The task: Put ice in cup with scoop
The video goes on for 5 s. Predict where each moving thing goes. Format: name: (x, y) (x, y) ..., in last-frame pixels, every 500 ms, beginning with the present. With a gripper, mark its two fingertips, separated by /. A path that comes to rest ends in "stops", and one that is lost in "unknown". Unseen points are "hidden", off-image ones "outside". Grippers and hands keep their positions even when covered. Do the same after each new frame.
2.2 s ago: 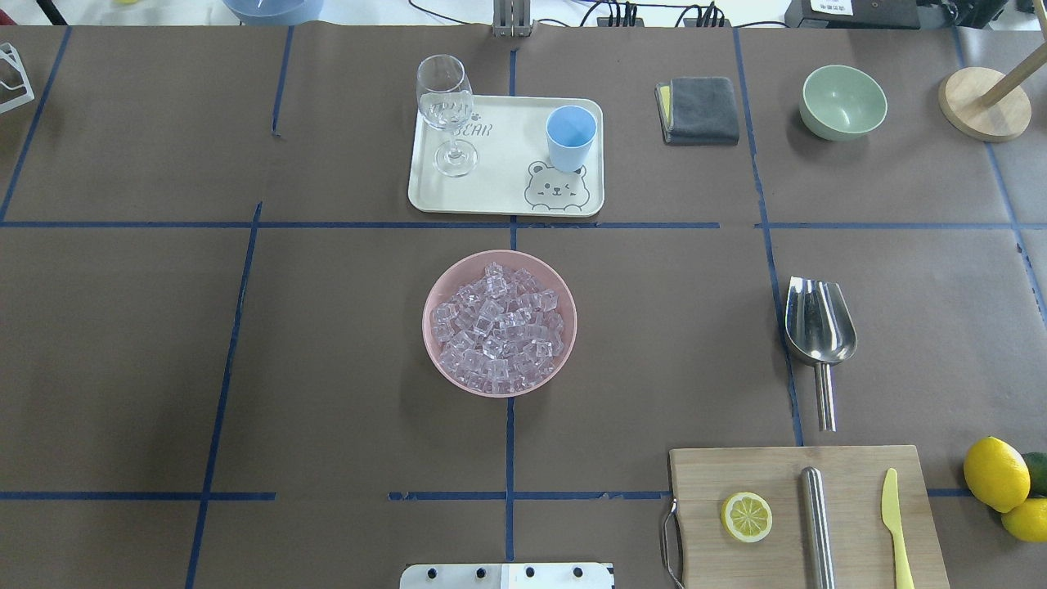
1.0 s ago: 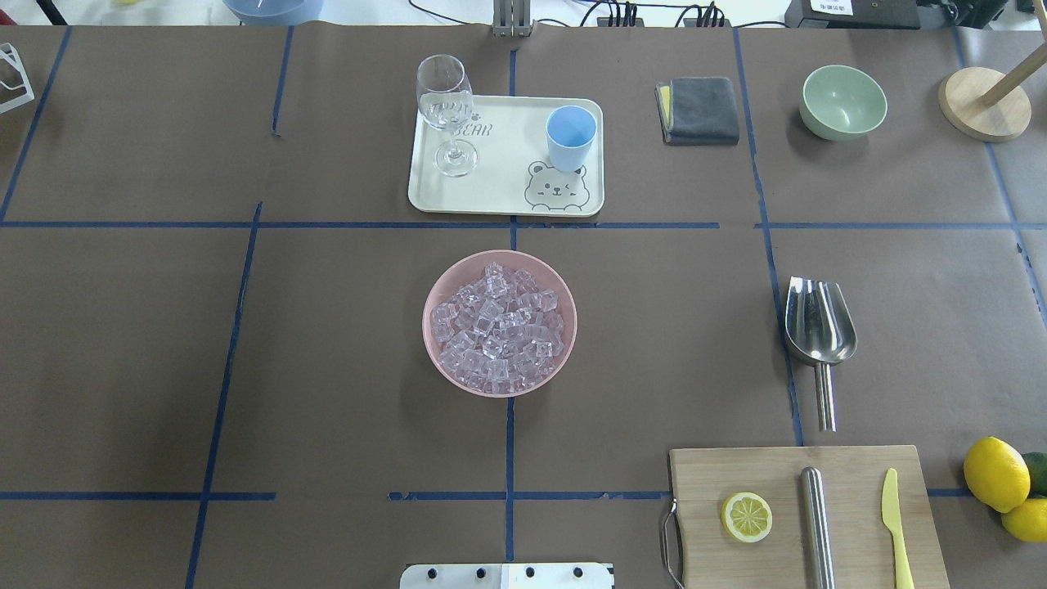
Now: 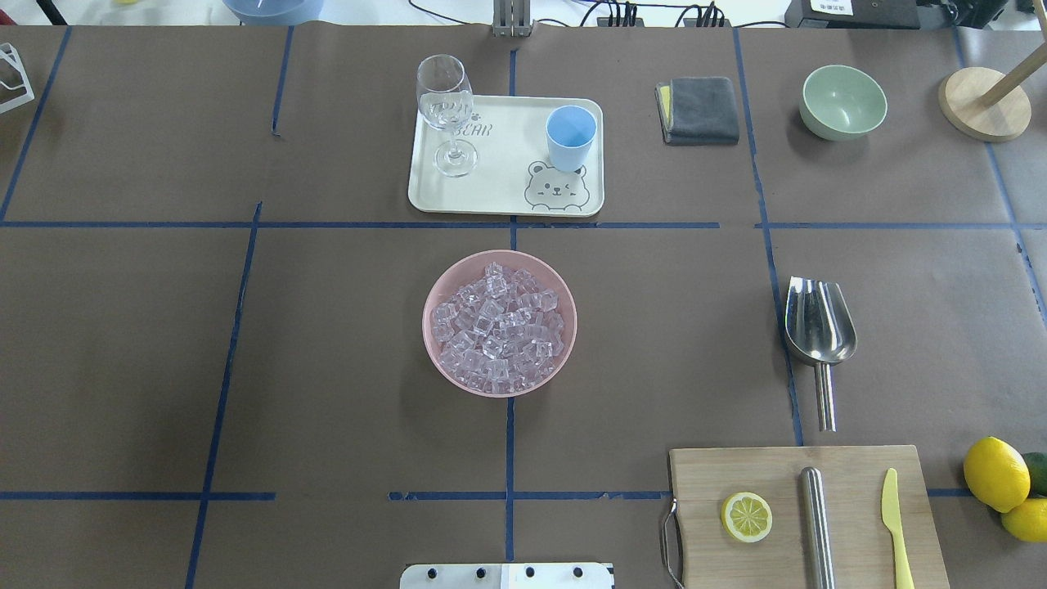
robot's left gripper: outside outside outside outside/(6, 169) (153, 155)/(166, 212) (314, 220)/(323, 279) (387, 283)/(391, 342) (415, 305)/(416, 364) (431, 312)/(431, 372) stops
robot's right gripper: outside outside outside outside outside outside outside outside outside (968, 258)/(1030, 251) (884, 307)/(951, 311)

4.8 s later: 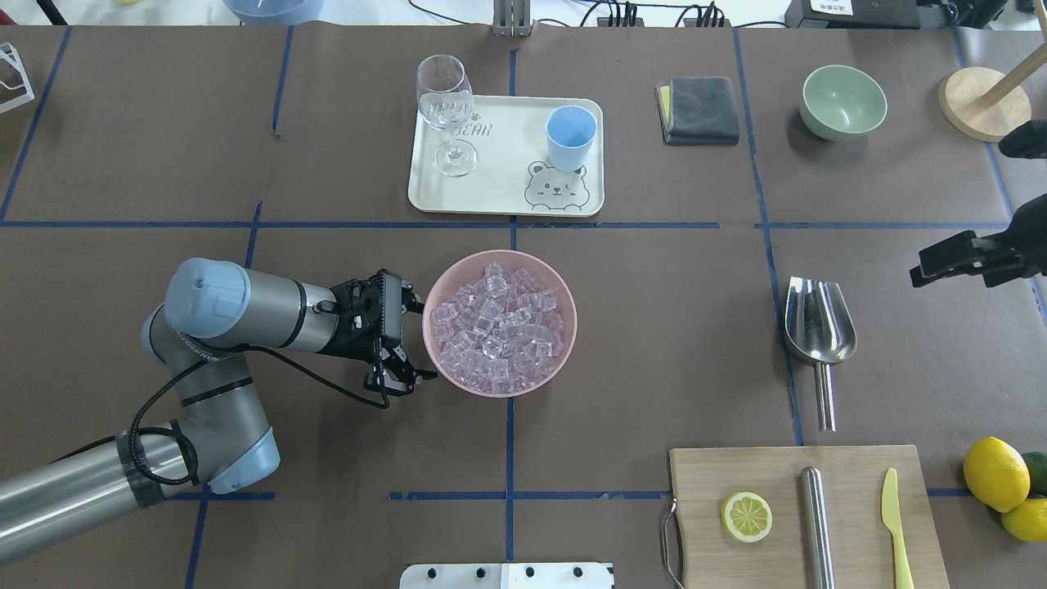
metal scoop: (821, 339) (821, 339) (821, 339) (820, 339) (820, 339) (820, 339) (820, 339) (813, 336) (802, 321) (777, 300) (715, 282)
robot's right gripper: (912, 283)/(980, 282) (840, 353)/(907, 357) (784, 407)/(846, 409) (783, 416)/(829, 416) (794, 418)/(834, 418) (800, 419)/(835, 420) (797, 419)/(830, 420) (807, 418)/(823, 419) (808, 405)/(823, 406) (811, 388)/(826, 383) (789, 366)/(800, 355)

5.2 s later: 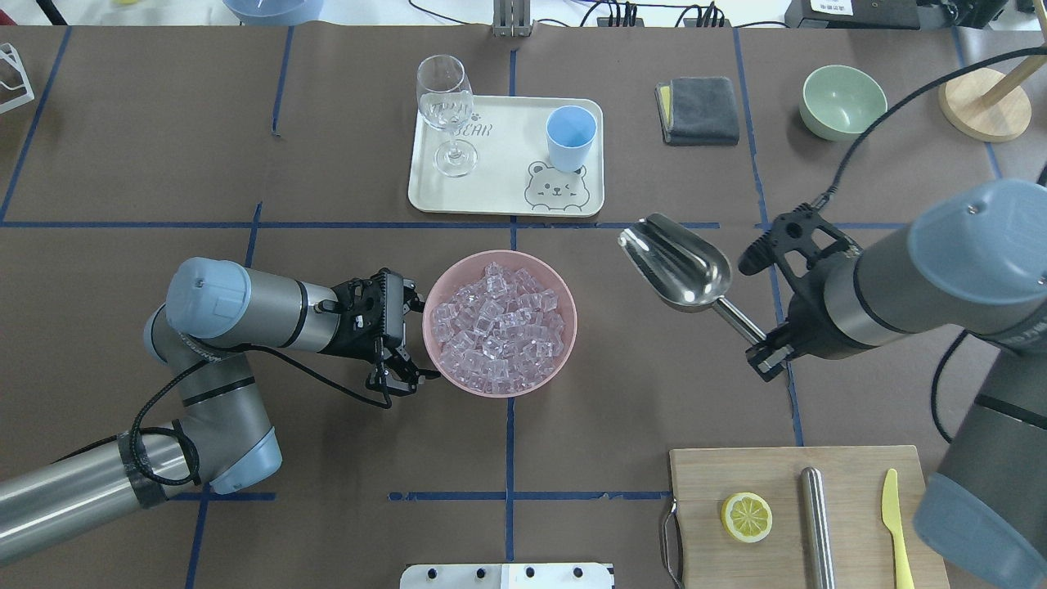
metal scoop: (689, 275) (636, 294) (608, 309) (589, 319) hidden hidden hidden hidden (491, 332) (501, 334) (523, 338)
small heap of clear ice cubes: (494, 319) (494, 319) (494, 319) (494, 319) hidden hidden hidden hidden (455, 319) (465, 318) (485, 316)
robot's right gripper: (754, 358)/(766, 347) (707, 374)/(720, 361) (712, 384)/(724, 368) (667, 362)/(678, 345) (651, 370)/(662, 352) (639, 384)/(650, 366) (626, 393)/(635, 376) (600, 383)/(609, 367) (598, 379)/(606, 364) (608, 379)/(616, 365) (628, 384)/(635, 369)

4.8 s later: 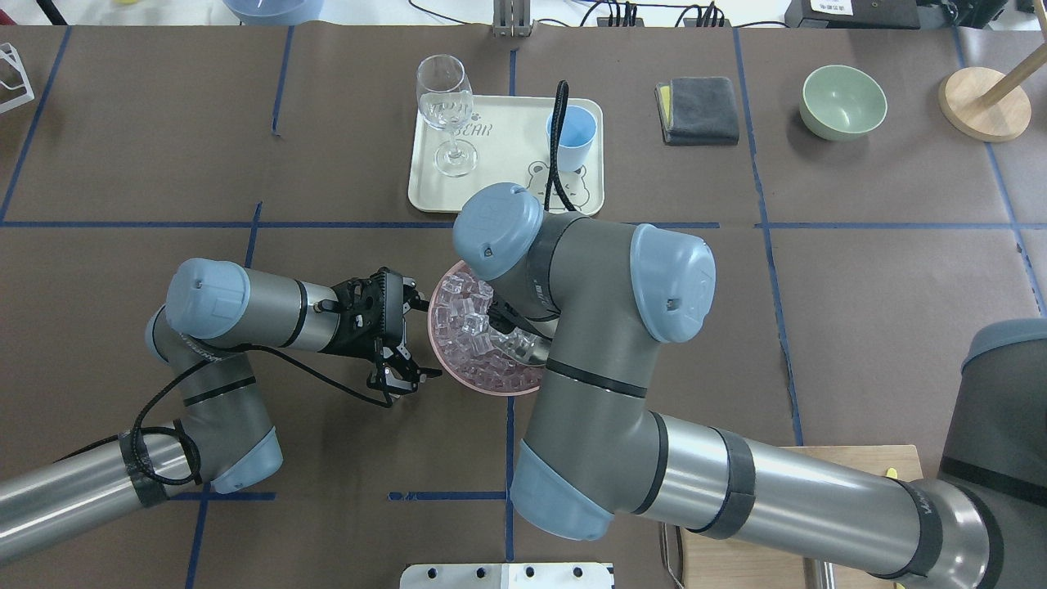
metal scoop: (514, 337) (538, 330) (560, 298) (581, 245) (602, 191) (613, 145) (609, 120) (609, 116) hidden hidden hidden
small heap of clear ice cubes: (478, 317) (501, 308) (530, 279) (556, 226) (583, 174) (598, 130) (593, 112) (591, 113) hidden hidden hidden
robot's right gripper: (625, 384)/(632, 369) (636, 383)/(643, 368) (657, 365)/(665, 350) (672, 330)/(682, 316) (688, 278)/(701, 267) (676, 234)/(691, 225) (668, 203)/(682, 194) (683, 194)/(695, 184) (705, 179)/(715, 166) (725, 172)/(735, 158) (722, 162)/(732, 147)

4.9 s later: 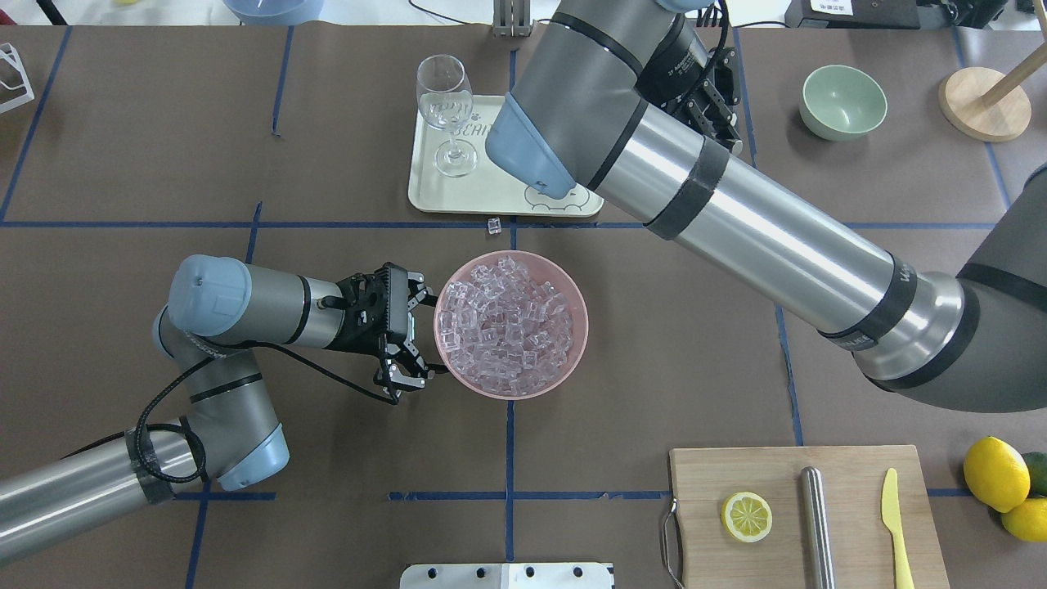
metal scoop: hidden hidden hidden hidden hidden hidden hidden hidden (888, 181) (892, 241) (865, 296)
robot's right gripper: (722, 164)/(732, 149) (722, 141)/(732, 127) (724, 136)/(734, 121) (724, 135)/(734, 120) (723, 134)/(733, 119) (724, 131)/(735, 116) (785, 151)/(798, 140) (869, 210)/(885, 202) (910, 279)/(929, 277) (899, 333)/(917, 334) (860, 391)/(877, 392)

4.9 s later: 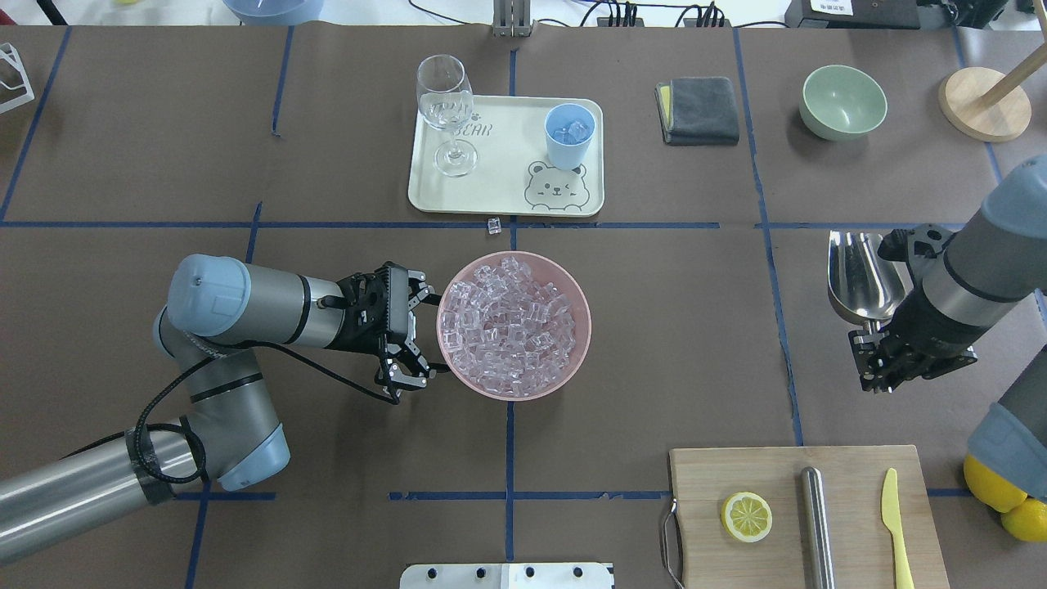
metal scoop: (867, 294) (852, 308) (837, 321) (826, 331) stops
robot's left gripper: (447, 305)/(448, 366) (448, 305)/(448, 367) (448, 305)/(448, 367) (448, 305)/(448, 367) (448, 306)/(448, 367) (448, 305)/(448, 367) (448, 305)/(448, 367) (447, 304)/(447, 366) (445, 303)/(445, 364) (413, 260)/(417, 321) (354, 196)/(364, 255)
robot's right gripper: (862, 385)/(879, 386) (832, 415)/(847, 417) (820, 419)/(835, 420) (817, 419)/(834, 420) (810, 416)/(832, 418) (789, 391)/(846, 396) (822, 327)/(887, 327) (939, 269)/(1002, 257) outside outside outside

